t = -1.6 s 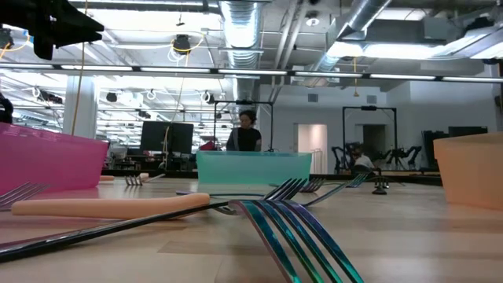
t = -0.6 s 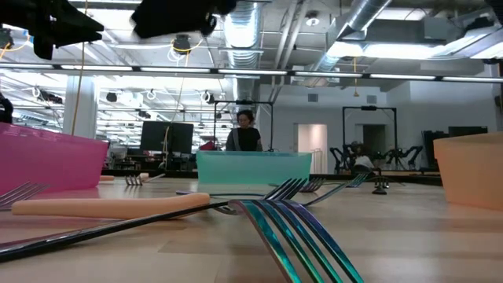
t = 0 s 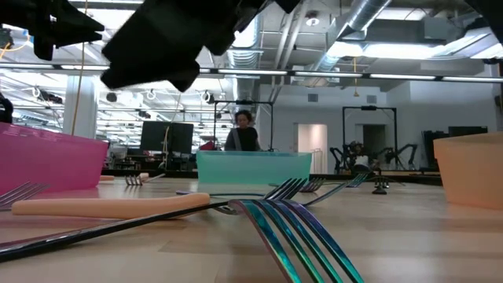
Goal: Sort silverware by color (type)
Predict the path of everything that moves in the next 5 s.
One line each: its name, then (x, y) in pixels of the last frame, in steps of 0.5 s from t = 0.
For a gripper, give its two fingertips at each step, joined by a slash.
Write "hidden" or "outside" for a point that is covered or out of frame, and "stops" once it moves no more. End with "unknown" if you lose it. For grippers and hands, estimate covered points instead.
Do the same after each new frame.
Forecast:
orange-handled fork: (59, 208) (59, 208) (59, 208) (59, 208) (59, 208) (67, 206) (107, 201) (148, 195) (212, 187) (262, 173) (248, 151)
orange-handled fork: (9, 200) (9, 200) (9, 200) (9, 200) (9, 200) (13, 199) (31, 198) (50, 196) (121, 188) (167, 185) (163, 186)
glossy black fork: (151, 219) (151, 219) (151, 219) (151, 219) (151, 219) (152, 219) (160, 220) (167, 221) (188, 220) (193, 219) (193, 219)
iridescent fork: (288, 230) (288, 230) (288, 230) (288, 230) (288, 230) (289, 230) (299, 230) (308, 230) (314, 230) stops
robot's right gripper: (116, 57)/(113, 80) (117, 66)/(115, 75) (108, 75)/(108, 77) (64, 37)/(73, 49) (16, 104)/(41, 108) (10, 210)/(40, 197) (94, 231)/(108, 225) (158, 233)/(163, 231) (218, 203)/(221, 200) (273, 175)/(274, 170) (251, 155)/(253, 150)

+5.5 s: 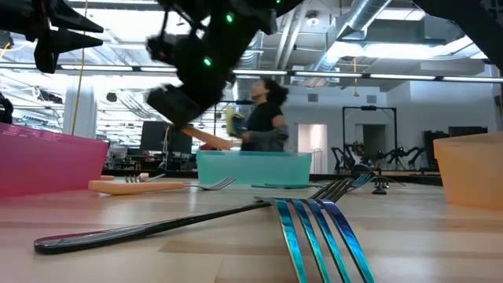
orange-handled fork: (186, 129) (80, 47) (68, 12) (27, 10) (18, 48) (19, 100) (9, 117) (6, 118) hidden hidden hidden
robot's right gripper: (175, 126)/(179, 123) (69, 41)/(73, 40) outside outside (1, 28)/(6, 26) outside/(0, 94) (6, 124)/(7, 117) (5, 126)/(6, 113) (13, 120)/(15, 108) (36, 12)/(43, 8) outside

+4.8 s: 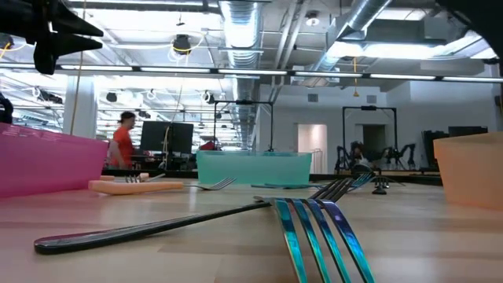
dark metal fork: (303, 187) (303, 187) (303, 187) (303, 187) (303, 187) (303, 187) (303, 187) (303, 187) (301, 176) (279, 135) (239, 77)
robot's right gripper: outside outside outside (374, 22)/(374, 25) (321, 101)/(324, 103) (299, 168)/(307, 164) (309, 198)/(318, 193) (318, 199)/(319, 199) (314, 187)/(314, 187) (282, 143)/(282, 143) (237, 75)/(237, 75)

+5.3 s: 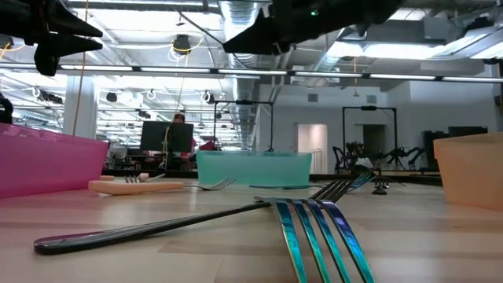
dark metal fork: (222, 45) (230, 35) (240, 71) (242, 123) (252, 142) (258, 153) hidden hidden hidden hidden hidden
robot's right gripper: (223, 47)/(223, 47) (229, 35)/(229, 35) (235, 74)/(235, 74) (235, 125)/(235, 125) (264, 154)/(264, 154) (255, 164)/(255, 164) (249, 160)/(249, 160) (251, 167)/(251, 167) (255, 170)/(255, 171) (268, 179)/(268, 179) (268, 180)/(268, 179)

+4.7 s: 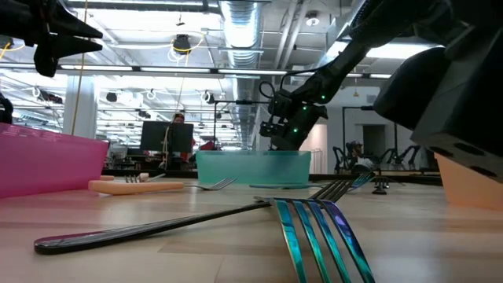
robot's right gripper: (268, 179)/(268, 179) (268, 180)/(269, 179) (271, 182)/(272, 181) (271, 166)/(272, 166) (290, 95)/(290, 96) (350, 68)/(350, 71) (377, 119)/(378, 120) (373, 150)/(375, 148) (381, 180)/(381, 176) (368, 167)/(368, 164) (375, 187)/(375, 184)

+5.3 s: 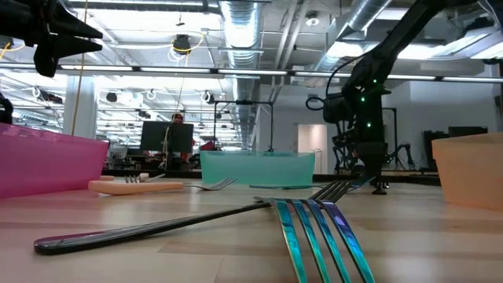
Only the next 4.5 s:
dark metal fork: (365, 182) (362, 182) (361, 182) (361, 182) (361, 182) (361, 182) (363, 180) (366, 167) (371, 141) (366, 124)
robot's right gripper: (374, 186)/(374, 183) (374, 183)/(374, 183) (374, 184)/(374, 184) (357, 152)/(357, 151) (361, 181)/(358, 176) (362, 191)/(358, 186) (362, 189)/(362, 189) (364, 167)/(364, 167) (373, 142)/(373, 142) (363, 123)/(363, 123)

